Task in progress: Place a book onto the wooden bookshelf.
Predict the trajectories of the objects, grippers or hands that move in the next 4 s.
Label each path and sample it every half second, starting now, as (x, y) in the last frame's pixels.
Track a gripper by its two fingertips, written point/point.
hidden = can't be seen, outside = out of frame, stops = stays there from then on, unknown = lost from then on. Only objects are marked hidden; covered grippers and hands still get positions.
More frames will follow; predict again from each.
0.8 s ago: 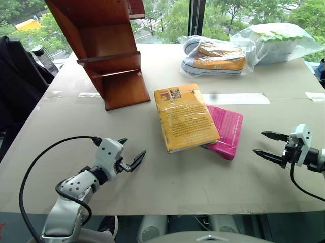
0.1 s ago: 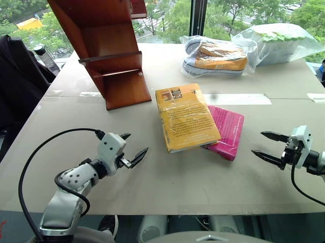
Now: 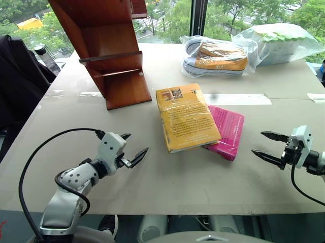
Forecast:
yellow book: (188, 118) (188, 118) (188, 118) (190, 84) (187, 35) (161, 18) (137, 32) (127, 42) (125, 42)
left gripper: (131, 134)/(148, 147) (156, 133)/(171, 140) (182, 138)/(186, 133) (183, 115)/(188, 109) (166, 53)/(171, 55) (136, 16)/(140, 24) (117, 27)/(121, 35) (107, 32)/(110, 47) (82, 26)/(96, 54)
right gripper: (261, 133)/(251, 150) (254, 123)/(245, 144) (247, 125)/(240, 151) (251, 110)/(241, 136) (245, 79)/(231, 100) (232, 63)/(218, 81) (228, 67)/(214, 85) (234, 70)/(219, 88) (244, 75)/(228, 93)

